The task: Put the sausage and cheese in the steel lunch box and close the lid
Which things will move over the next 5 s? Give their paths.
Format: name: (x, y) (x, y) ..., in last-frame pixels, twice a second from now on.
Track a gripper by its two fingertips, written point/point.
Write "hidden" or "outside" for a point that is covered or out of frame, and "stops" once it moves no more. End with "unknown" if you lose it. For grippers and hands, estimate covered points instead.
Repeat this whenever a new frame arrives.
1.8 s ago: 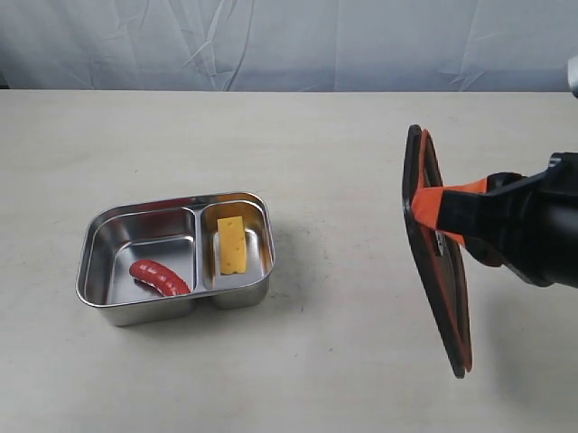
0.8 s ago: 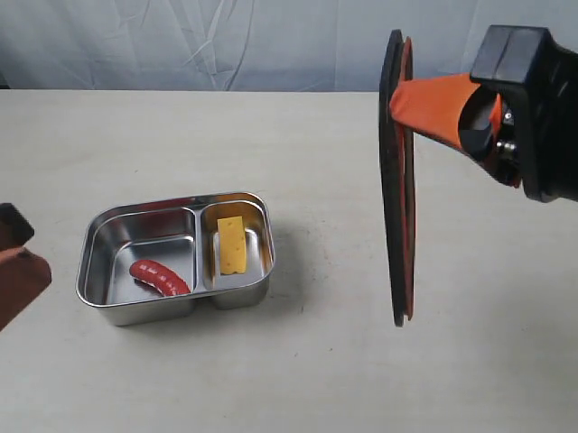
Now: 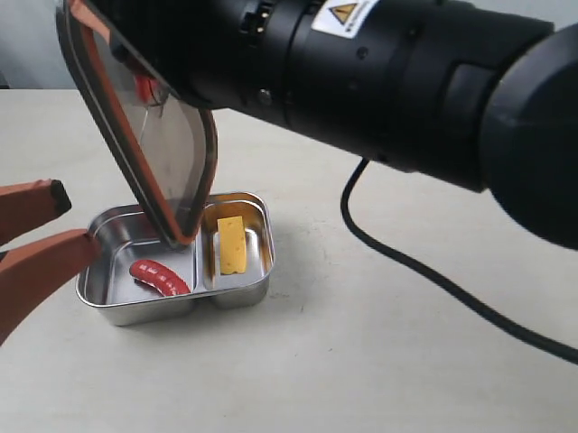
dark translucent lid with orange valve: (140, 106) (123, 98) (105, 96) (80, 101) (81, 101) hidden (32, 59) (6, 37) (0, 54) (0, 75) (0, 86)
robot's left gripper: (65, 193)/(90, 243) (52, 174)/(81, 220) (43, 161)/(75, 203) (41, 155)/(74, 197) (44, 158)/(67, 185) (26, 149)/(42, 163) outside outside outside outside outside
robot's right gripper: outside outside outside outside outside outside outside/(58, 209) (96, 203)/(154, 206) (97, 27)/(140, 79) outside/(36, 81) outside/(18, 113)

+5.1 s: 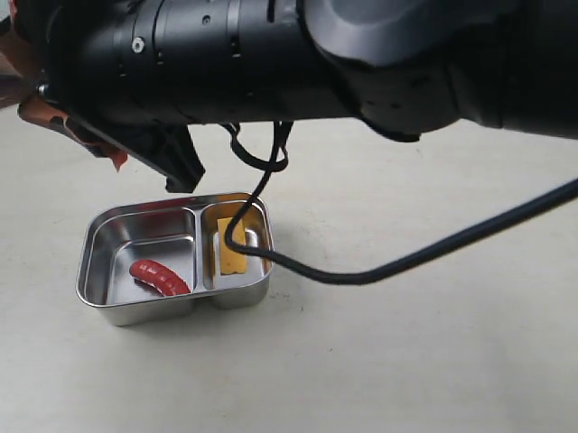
dark translucent lid with orange valve: (0, 88) (0, 87) (22, 108) (161, 99) (192, 148) (172, 195) (166, 211) (154, 203) (147, 205) (154, 240) (159, 247)
robot's left gripper: outside outside outside outside/(5, 240) outside outside stops
robot's right gripper: outside/(21, 117) outside/(11, 124) (3, 121)/(25, 134) (165, 117)/(181, 124) (241, 140)/(248, 147) (218, 187)/(224, 194) (206, 210)/(213, 217) (201, 201)/(207, 208) (198, 226)/(205, 234) (216, 247)/(224, 253) (225, 254)/(236, 262)

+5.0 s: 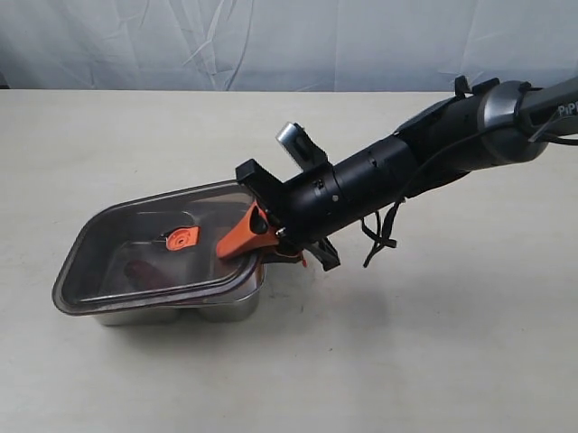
dark translucent lid with orange valve: (159, 247) (169, 254) (175, 257) (177, 258) (179, 260) stops
yellow cheese slice: (228, 254) (231, 254) (233, 254) (235, 256) (238, 258) stops
robot's right gripper: (225, 254)/(236, 262) (228, 257)/(241, 267) (223, 256)/(259, 279) (232, 256)/(271, 276) (255, 287)/(292, 300) (284, 310)/(285, 311) (304, 319)/(304, 319) (284, 282)/(284, 282) (258, 290)/(258, 290) (255, 274)/(255, 274) (278, 252)/(278, 252)

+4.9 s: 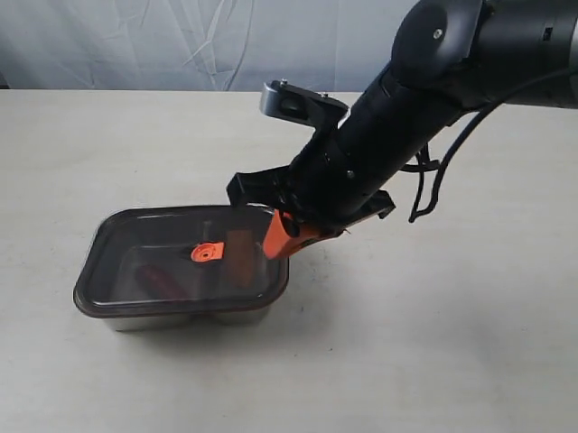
robot's left gripper: outside outside outside outside outside outside (48, 194)/(61, 212) (49, 194)/(62, 212) (49, 194)/(62, 212) (54, 199)/(66, 217) (54, 199)/(66, 217)
robot's right gripper: (269, 248)/(269, 248) (298, 281)/(298, 281) (283, 312)/(283, 312) (279, 313)/(279, 313) (301, 338)/(301, 338) (290, 276)/(290, 276) (270, 290)/(270, 290) (266, 293)/(266, 293) (284, 278)/(284, 278) (295, 283)/(295, 283) (289, 283)/(289, 283)

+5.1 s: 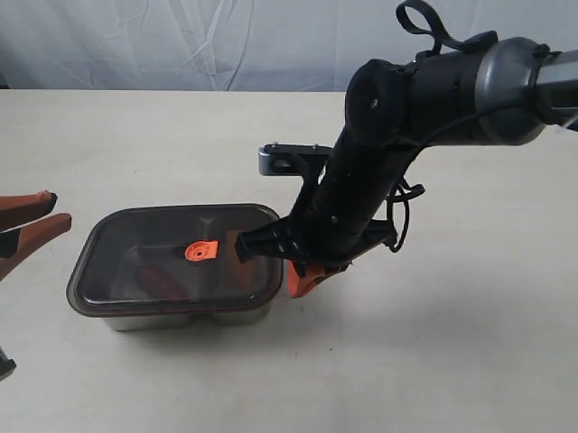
red sausage: (163, 283) (163, 283) (163, 283) (165, 277) (166, 273) (166, 273) (166, 273) (166, 273) (166, 273) (168, 273) (171, 273)
robot's left gripper: (54, 199)/(66, 217) (103, 236)/(111, 249) (133, 305)/(133, 306) (152, 342)/(152, 342) (164, 311)/(164, 311) (156, 300)/(157, 301) (80, 265)/(80, 266) (57, 239)/(57, 239) (72, 250)/(72, 251) (82, 255)/(82, 255) (84, 259)/(85, 260)
robot's right gripper: (291, 288)/(291, 288) (253, 257)/(253, 257) (251, 271)/(251, 271) (250, 271)/(250, 271) (250, 268)/(250, 268) (251, 247)/(251, 247) (250, 223)/(250, 223) (232, 250)/(232, 250) stops

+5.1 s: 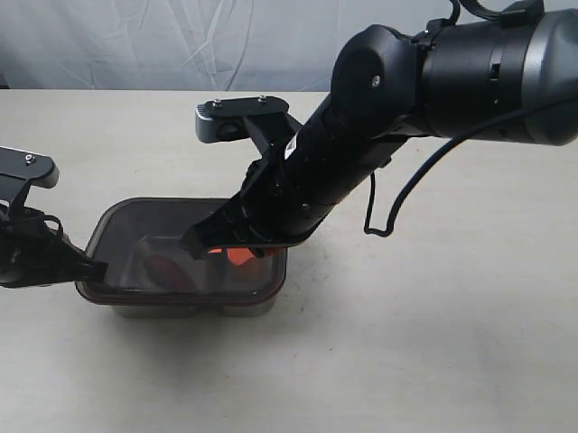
robot's left gripper: (85, 260)/(85, 260) (85, 260)/(86, 260) (65, 274)/(65, 274) (86, 255)/(86, 255) (110, 265)/(111, 265) (108, 263)/(108, 263) (88, 225)/(89, 225) (7, 241)/(7, 241) outside outside outside
robot's right gripper: (235, 253)/(235, 253) (243, 246)/(243, 246) (262, 240)/(262, 240) (258, 255)/(258, 255) (259, 270)/(259, 270) (254, 245)/(254, 245) (275, 184)/(275, 184) (408, 171)/(408, 171) (486, 333)/(486, 333) (434, 288)/(434, 288) (425, 280)/(425, 280)

